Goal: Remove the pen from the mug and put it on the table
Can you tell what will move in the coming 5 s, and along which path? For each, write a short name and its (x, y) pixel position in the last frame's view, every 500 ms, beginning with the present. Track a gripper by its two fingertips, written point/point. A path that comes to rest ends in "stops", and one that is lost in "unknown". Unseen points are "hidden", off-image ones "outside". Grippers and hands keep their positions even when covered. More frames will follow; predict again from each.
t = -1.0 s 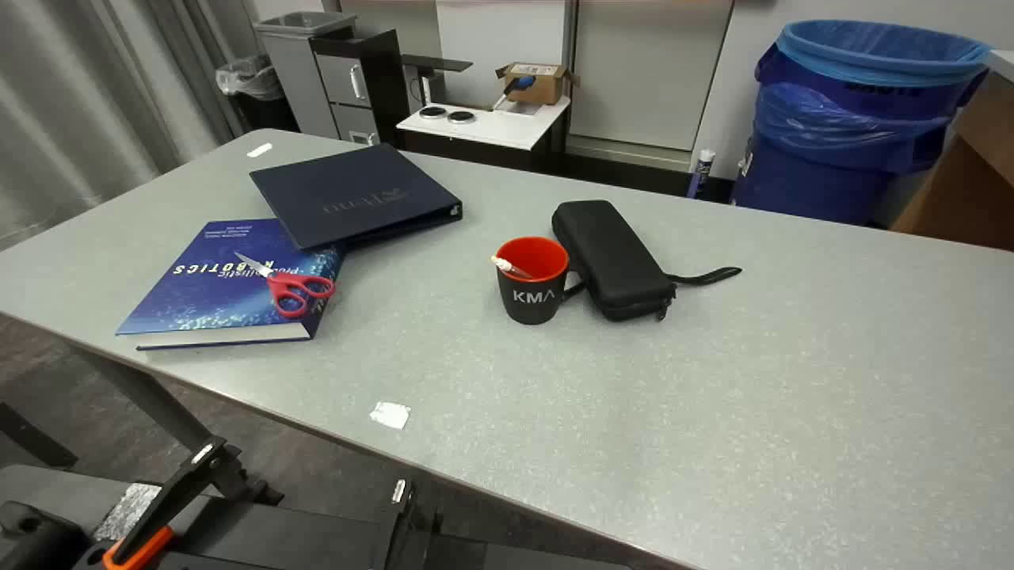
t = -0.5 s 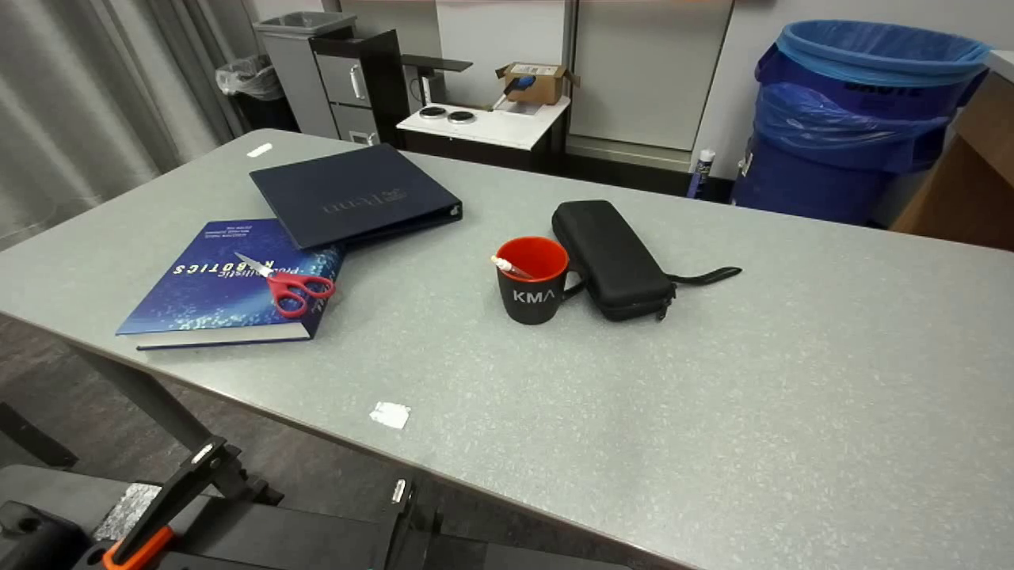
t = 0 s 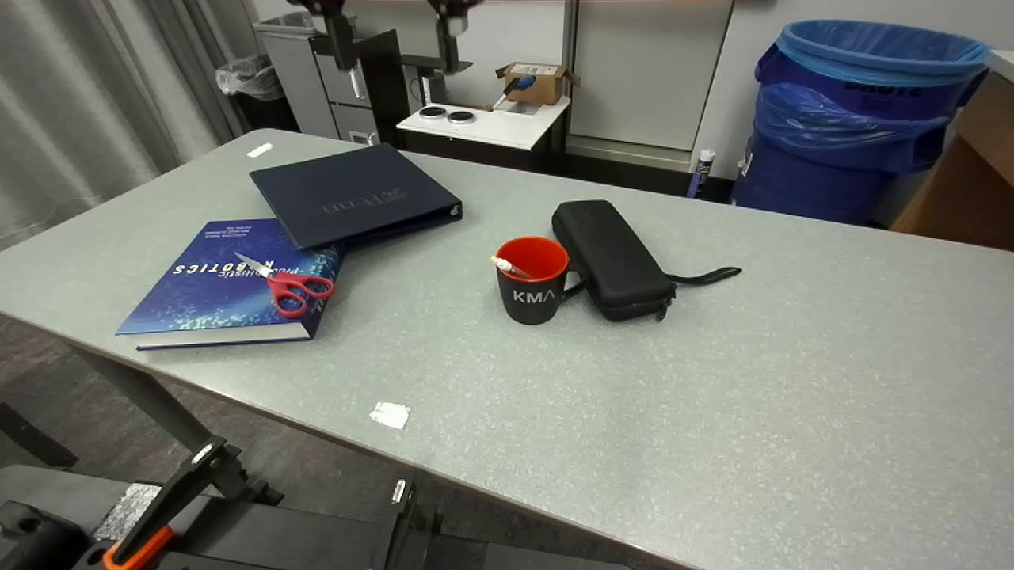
white pen: (523, 279) (523, 279) (523, 279) (523, 279) (523, 279) (523, 278) (522, 270) (523, 260) (504, 195) (433, 167) (450, 204)
black robot gripper: (347, 68)/(452, 71) (372, 130)/(466, 137) (385, 160)/(474, 168) (411, 191)/(486, 200) (438, 223)/(499, 233) (464, 252)/(509, 263) (482, 259)/(496, 262) (485, 252)/(495, 251) (466, 192)/(475, 188) (391, 165)/(401, 160) (410, 207)/(418, 205)

